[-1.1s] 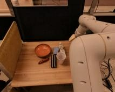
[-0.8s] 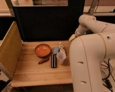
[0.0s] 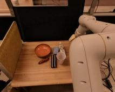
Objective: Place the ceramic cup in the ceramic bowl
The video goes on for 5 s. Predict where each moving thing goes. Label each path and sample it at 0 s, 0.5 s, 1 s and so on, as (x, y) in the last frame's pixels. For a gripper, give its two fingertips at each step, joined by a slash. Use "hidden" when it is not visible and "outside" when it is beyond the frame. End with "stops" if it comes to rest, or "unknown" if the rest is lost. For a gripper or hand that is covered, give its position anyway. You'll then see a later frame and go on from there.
white cup: (61, 58) (61, 58) (61, 58) (61, 58) (61, 58) (61, 58) (61, 58) (61, 58) (61, 58) (61, 55) (57, 50)
robot's right gripper: (69, 41)/(79, 40) (69, 41)/(79, 40) (69, 41)/(79, 40) (64, 45)/(74, 41) (62, 50)/(72, 44) (59, 53)/(68, 46) (58, 56)/(66, 50) (59, 56)/(66, 52) (61, 56)/(64, 54) (63, 54)/(63, 53) (60, 47)/(60, 47)

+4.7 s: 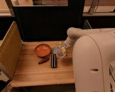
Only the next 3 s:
white cup: (61, 54) (55, 47) (47, 44) (40, 46) (40, 47) (41, 47) (42, 47)
robot's right gripper: (62, 52)/(63, 51) (56, 43)/(56, 43) (48, 41)/(48, 40) (40, 43)/(41, 43) (40, 44)/(40, 44) (43, 44)/(43, 44) (42, 46)/(45, 43)

